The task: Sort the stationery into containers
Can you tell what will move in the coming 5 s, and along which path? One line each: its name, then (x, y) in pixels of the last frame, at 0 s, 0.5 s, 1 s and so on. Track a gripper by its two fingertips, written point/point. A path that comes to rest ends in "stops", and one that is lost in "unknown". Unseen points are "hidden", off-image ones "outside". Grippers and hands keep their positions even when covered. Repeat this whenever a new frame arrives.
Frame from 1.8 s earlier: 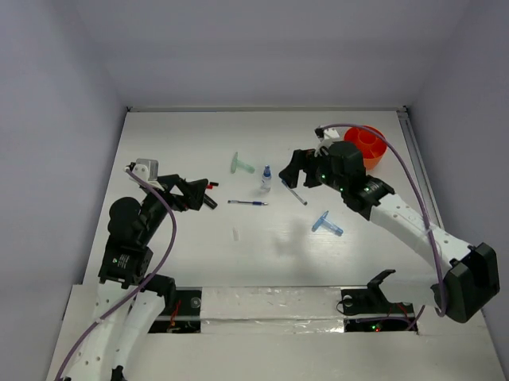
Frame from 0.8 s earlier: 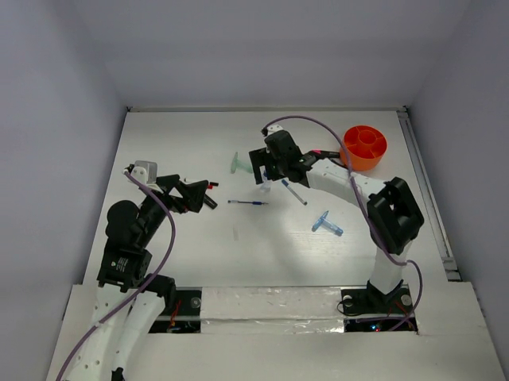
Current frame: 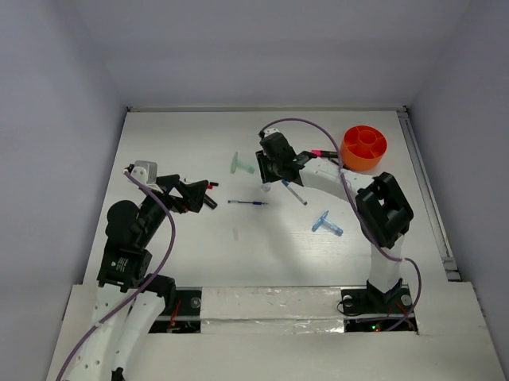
clear spray bottle with blue cap: (266, 178) (283, 150) (351, 128) (376, 122) (371, 128) hidden hidden (367, 139) stops
robot's left gripper: (179, 174)/(207, 180) (179, 174)/(206, 180) (180, 175)/(208, 181) (183, 175)/(210, 182) (183, 175)/(210, 182) (183, 175)/(210, 182) (183, 175)/(210, 182) (179, 175)/(206, 177) (190, 178)/(215, 179) stops
robot's right gripper: (263, 176)/(271, 173) (282, 150)/(291, 149) (370, 111)/(380, 115) (378, 121)/(388, 125) (371, 123)/(380, 126) (367, 126)/(378, 130) (353, 125)/(374, 131) (282, 159)/(283, 159) (255, 181)/(265, 175) (246, 176)/(253, 170) (247, 171)/(254, 166)

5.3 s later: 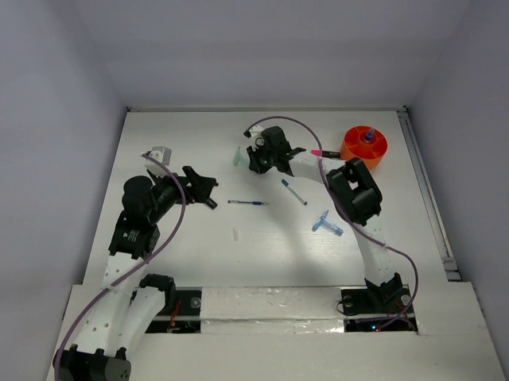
translucent green swivel pen: (243, 160) (243, 161) (243, 163) (243, 165) (243, 166) (243, 168) (243, 170) (243, 171) (244, 180) (246, 188) (245, 186)
robot's left gripper: (189, 177)/(214, 179) (189, 177)/(213, 178) (198, 178)/(219, 180) (201, 178)/(218, 179) (204, 179)/(214, 179) (208, 180)/(215, 180) (208, 180)/(215, 180) (209, 181)/(216, 181) (225, 176)/(233, 175) (224, 171)/(231, 168) (229, 172)/(235, 169)
robot's right gripper: (250, 169)/(251, 168) (255, 169)/(257, 168) (259, 176)/(261, 175) (250, 191)/(252, 189) (248, 196)/(249, 194) (243, 200)/(244, 198) (238, 203)/(240, 202) (253, 186)/(255, 184) (253, 198)/(255, 196) stops

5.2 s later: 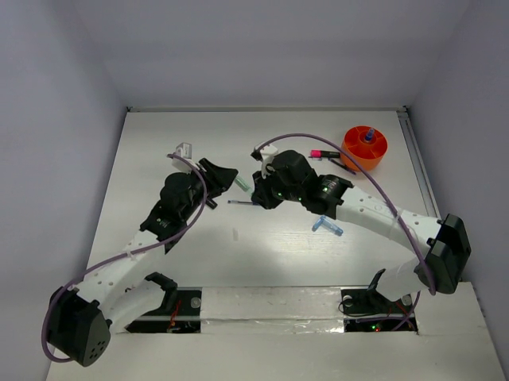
translucent green swivel pen: (244, 186) (247, 187) (254, 189) (264, 195) (261, 187) (258, 178) stops
robot's left gripper: (230, 172)/(235, 170) (232, 171)/(235, 170) (250, 170)/(252, 170) (254, 177)/(263, 181) (228, 164)/(250, 171) (230, 175)/(237, 175) (233, 169)/(237, 167) (236, 166)/(240, 164) (240, 165)/(241, 164) (254, 164)/(255, 164) (256, 167)/(256, 168)
robot's right gripper: (251, 199)/(253, 197) (250, 203)/(252, 201) (265, 203)/(267, 201) (276, 201)/(278, 199) (268, 192)/(270, 189) (269, 188)/(271, 186) (266, 188)/(268, 186) (264, 189)/(266, 187) (264, 191)/(265, 188) (275, 191)/(277, 189) (278, 189)/(279, 187)

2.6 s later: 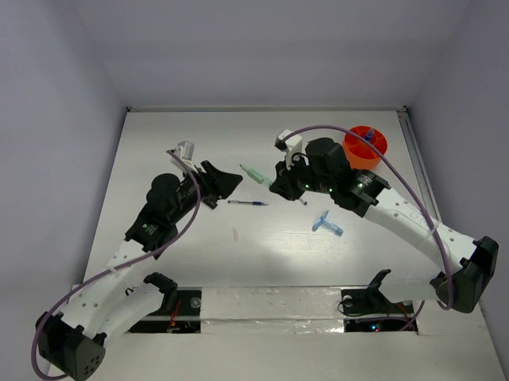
robot's left gripper: (230, 176)/(240, 175) (234, 169)/(238, 167) (238, 167)/(241, 165) (241, 165)/(242, 164) (254, 164)/(255, 164) (256, 169)/(256, 169) (256, 191)/(262, 199) (246, 187)/(258, 198) (224, 173)/(242, 178) (238, 170)/(256, 174) (240, 167)/(250, 169)
robot's right gripper: (269, 188)/(271, 186) (266, 188)/(268, 186) (264, 189)/(266, 187) (264, 191)/(265, 189) (276, 191)/(277, 189) (279, 189)/(280, 187) (276, 183)/(276, 180) (273, 177)/(274, 174) (272, 168)/(274, 166) (270, 174)/(272, 173) (269, 175)/(271, 174)

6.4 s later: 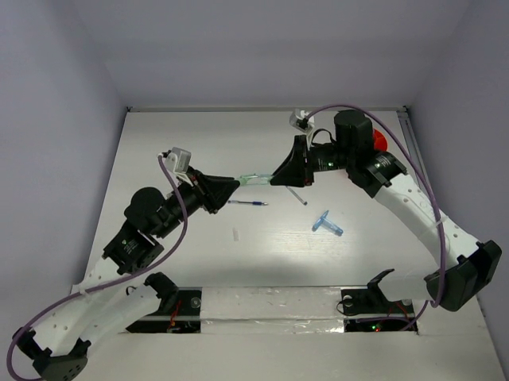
translucent green swivel pen: (256, 180) (256, 180) (257, 179) (257, 178) (257, 178) (258, 177) (257, 171) (258, 172) (259, 171) (262, 160) (312, 143)
robot's left gripper: (236, 180)/(238, 181) (238, 181)/(240, 182) (243, 180)/(244, 182) (249, 182)/(250, 184) (251, 177)/(252, 178) (251, 170)/(253, 171) (250, 163)/(251, 165) (249, 169)/(251, 170) (252, 178)/(254, 180) (244, 193)/(262, 205) (210, 183)/(235, 194)
robot's right gripper: (270, 178)/(270, 176) (272, 179)/(272, 176) (272, 183)/(271, 181) (270, 185)/(270, 183) (268, 184)/(267, 182) (267, 178)/(266, 176) (265, 171)/(265, 170) (267, 165)/(267, 163) (268, 166)/(268, 164) (270, 158)/(270, 157) (316, 138)/(318, 138)

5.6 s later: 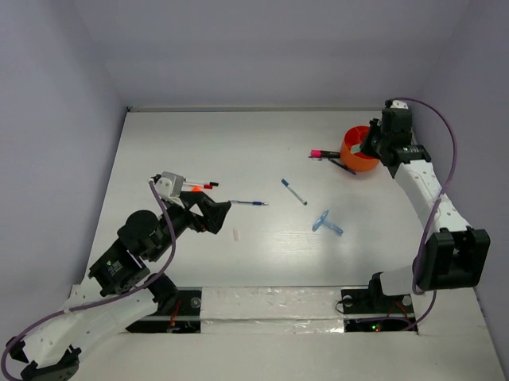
translucent green swivel pen: (360, 148) (365, 151) (368, 153) hidden (371, 157) stops
translucent blue swivel pen: (327, 225) (327, 225) (327, 225) (327, 225) (327, 225) (326, 224) (325, 224) (325, 225) (317, 223) (308, 220) (299, 218)
robot's left gripper: (203, 192)/(230, 202) (204, 193)/(232, 203) (204, 191)/(232, 200) (204, 190)/(232, 199) (210, 190)/(237, 199) (211, 189)/(237, 199) (212, 189)/(237, 200) (212, 188)/(237, 199) (219, 190)/(242, 201) (254, 211)/(269, 222) (274, 211)/(290, 222)
robot's right gripper: (363, 145)/(366, 146) (370, 147)/(373, 148) (367, 146)/(374, 149) (358, 139)/(376, 146) (327, 214)/(341, 218) (326, 226)/(341, 231) (323, 230)/(333, 232) (322, 232)/(329, 233) (322, 234)/(323, 235) (302, 225)/(303, 224) (299, 227)/(301, 227)

